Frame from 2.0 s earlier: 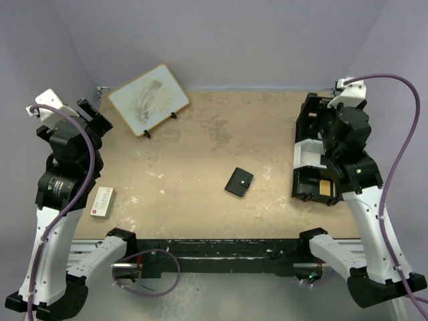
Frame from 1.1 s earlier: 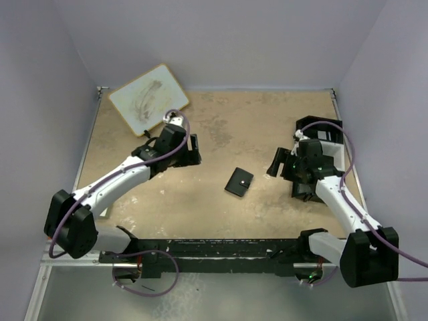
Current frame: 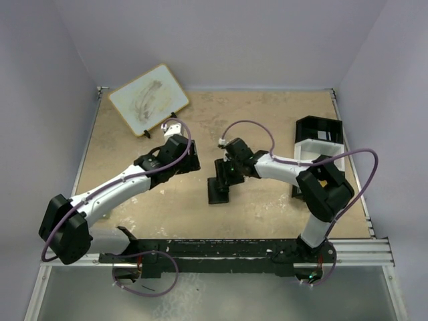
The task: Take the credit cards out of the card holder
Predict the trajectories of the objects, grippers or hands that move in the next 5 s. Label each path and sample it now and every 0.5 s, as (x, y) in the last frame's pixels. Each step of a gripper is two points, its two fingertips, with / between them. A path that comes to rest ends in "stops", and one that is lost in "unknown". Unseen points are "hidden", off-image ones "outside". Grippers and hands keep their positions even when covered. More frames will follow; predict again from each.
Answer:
black card holder: (218, 191) (211, 201) stops
black and white three-compartment tray: (318, 160) (318, 160) (318, 160) (318, 160) (318, 160) (317, 159) (315, 157) (304, 154) (290, 150) (265, 145) (251, 149)
robot's left gripper: (182, 166)/(198, 162) (178, 175)/(193, 171) (180, 174)/(194, 169) (179, 174)/(194, 169) (178, 174)/(193, 169) (178, 174)/(192, 169) stops
robot's right gripper: (216, 187)/(226, 184) (237, 147)/(260, 150) (307, 139)/(320, 158) (308, 151)/(316, 165) (309, 159)/(315, 172) (310, 161)/(314, 171) (309, 161)/(312, 168) (308, 161)/(311, 166) (299, 158)/(303, 162) (278, 148)/(283, 150) (266, 145)/(270, 147)

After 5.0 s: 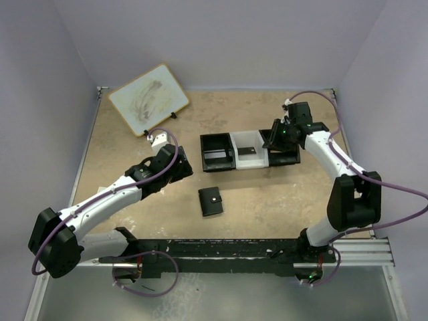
black and white three-compartment tray: (250, 150) (237, 148) (227, 147) stops
robot's left gripper: (176, 173)/(190, 167) (174, 175)/(188, 169) (170, 180)/(183, 174) (169, 181)/(183, 175) (166, 182)/(180, 175) (155, 181)/(171, 176) (158, 180)/(172, 177) (154, 177)/(169, 174) (155, 178)/(168, 175) (156, 181)/(169, 178) (167, 185)/(182, 182)
robot's right gripper: (264, 145)/(268, 147) (245, 148)/(249, 149) (238, 151)/(242, 152) (240, 149)/(245, 150) (234, 141)/(251, 143) (230, 161)/(245, 160) (216, 182)/(231, 183) (208, 196)/(219, 196) (215, 195)/(222, 195) (217, 196)/(217, 196) (221, 192)/(221, 192)

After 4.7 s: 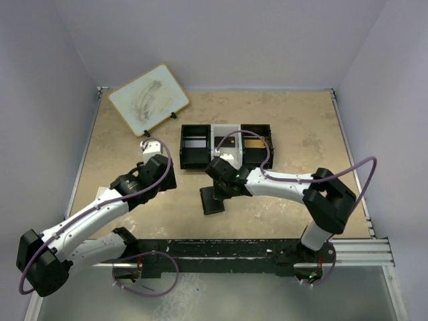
black card holder: (212, 200) (219, 198) (223, 197) (223, 197) (223, 197) (223, 197) (223, 197) (218, 196) (209, 195) (201, 197) (198, 196)
robot's left gripper: (158, 181)/(172, 178) (181, 188)/(196, 185) (198, 190)/(212, 189) (203, 194)/(217, 192) (203, 192)/(215, 190) (202, 192)/(214, 190) (202, 192)/(213, 190) (198, 188)/(210, 185) (181, 178)/(194, 173) (174, 180)/(186, 174) (180, 183)/(193, 178)
robot's right gripper: (216, 195)/(216, 195) (229, 189)/(231, 190) (231, 188)/(238, 189) (228, 188)/(241, 190) (225, 191)/(238, 193) (235, 192)/(246, 194) (236, 191)/(239, 192) (232, 188)/(232, 188) (216, 185)/(216, 185) (203, 184)/(203, 184) (219, 184)/(219, 184)

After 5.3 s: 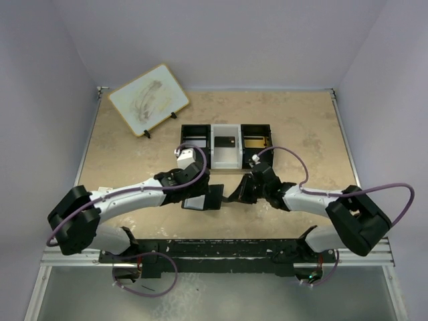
robot's left gripper: (194, 190)/(206, 186) (194, 191)/(207, 187) (189, 196)/(204, 192) (198, 197)/(211, 193) (183, 198)/(200, 194) (189, 199)/(203, 196) (194, 197)/(207, 194) (207, 194)/(216, 193) (211, 199)/(219, 197) (212, 200)/(216, 199) (210, 201)/(214, 200)
robot's right gripper: (229, 197)/(229, 197) (231, 199)/(231, 199) (230, 198)/(230, 198) (227, 198)/(227, 198) (227, 197)/(227, 197) (227, 197)/(227, 197) (227, 197)/(227, 197) (227, 197)/(227, 197) (231, 196)/(232, 196) (226, 183)/(228, 184) (234, 178)/(235, 179)

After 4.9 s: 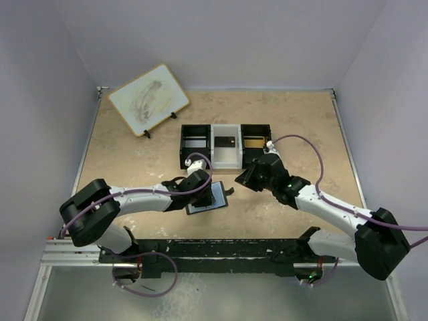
robot's left gripper: (211, 201)/(214, 200) (205, 198)/(209, 197) (189, 199)/(198, 196) (190, 201)/(199, 199) (194, 198)/(199, 196) (193, 197)/(201, 196) (192, 196)/(202, 195) (191, 198)/(200, 197) stops
robot's right gripper: (236, 179)/(237, 180) (217, 188)/(217, 188) (216, 197)/(216, 197) stops

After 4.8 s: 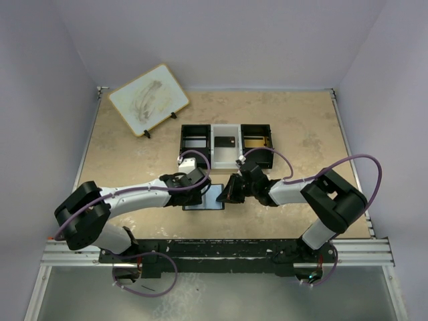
robot's left gripper: (191, 200)/(198, 199) (193, 198)/(198, 197) (200, 193)/(204, 193) (194, 194)/(202, 193) (192, 197)/(201, 196) (191, 198)/(201, 198) (189, 194)/(200, 193) (148, 181)/(162, 172) (131, 178)/(146, 168) stops
robot's right gripper: (216, 200)/(216, 200) (216, 200)/(216, 200) (216, 200)/(216, 200) (216, 200)/(216, 200) (215, 200)/(215, 200) (215, 200)/(215, 200) (214, 198)/(216, 199) (200, 188)/(208, 188) (190, 192)/(206, 191) stops

